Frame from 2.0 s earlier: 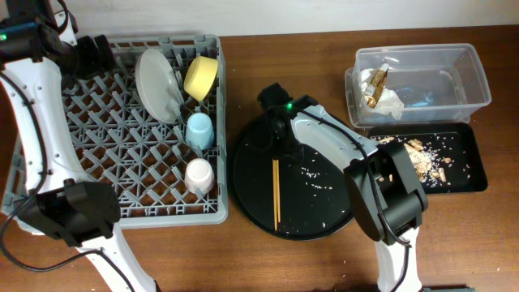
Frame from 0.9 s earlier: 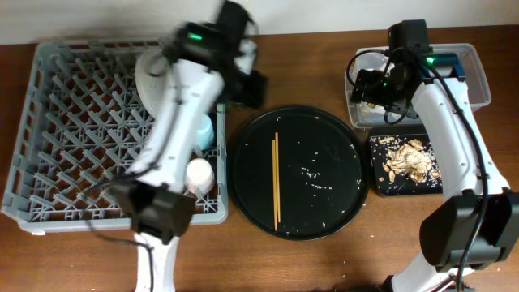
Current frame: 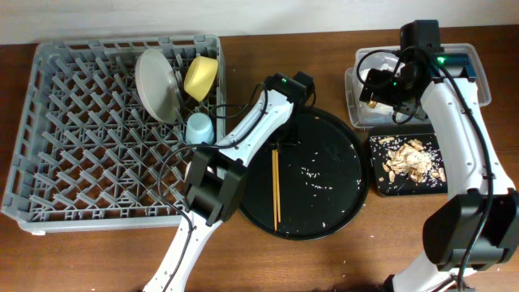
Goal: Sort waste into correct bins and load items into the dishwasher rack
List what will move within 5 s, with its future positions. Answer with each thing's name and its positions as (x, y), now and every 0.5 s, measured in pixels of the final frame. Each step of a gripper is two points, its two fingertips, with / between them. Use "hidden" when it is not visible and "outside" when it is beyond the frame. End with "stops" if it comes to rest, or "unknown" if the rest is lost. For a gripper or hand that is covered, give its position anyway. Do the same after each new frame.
wooden chopstick: (274, 185) (272, 182) (271, 180) (269, 175) (264, 159) (259, 143) (159, 138) (165, 144) (175, 162) (175, 166) (175, 166)
robot's left gripper: (269, 148)/(280, 149) (272, 145)/(283, 146) (271, 139)/(283, 141) (269, 139)/(282, 142) (276, 140)/(276, 140) (276, 94)/(276, 94) (138, 72)/(138, 72) (176, 92)/(176, 92) (178, 92)/(187, 93) (275, 121)/(288, 124) (288, 148)/(299, 151)

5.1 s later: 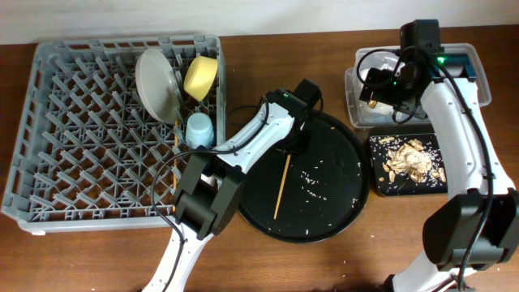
wooden chopstick: (285, 175) (282, 174) (224, 153) (174, 137) (185, 156) stops
robot's left gripper: (288, 149)/(298, 152) (293, 149)/(293, 149) (244, 84)/(244, 84) (173, 100)/(173, 100) (162, 110)/(180, 110) (128, 66)/(178, 65) (125, 65)/(176, 64) (125, 65)/(176, 65) (126, 66)/(177, 65) (126, 66)/(177, 65) (125, 85)/(176, 84)
robot's right gripper: (367, 94)/(406, 107) (367, 94)/(406, 107) (367, 94)/(406, 106) (367, 94)/(406, 106) (367, 94)/(406, 106) (367, 94)/(406, 106) (364, 94)/(404, 104) (374, 99)/(422, 99) (360, 173)/(401, 167) (352, 181)/(391, 172) (352, 181)/(391, 172)

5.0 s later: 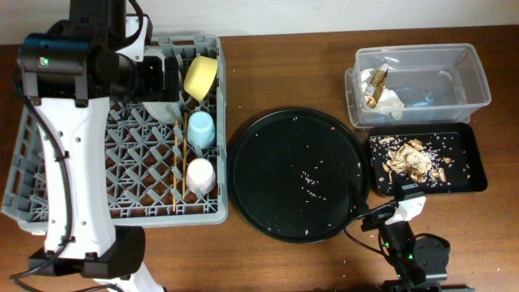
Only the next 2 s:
robot's left gripper: (125, 85)/(176, 84) (91, 106)/(143, 100) (116, 183)/(161, 177) (126, 186)/(172, 186) (126, 186)/(172, 186)

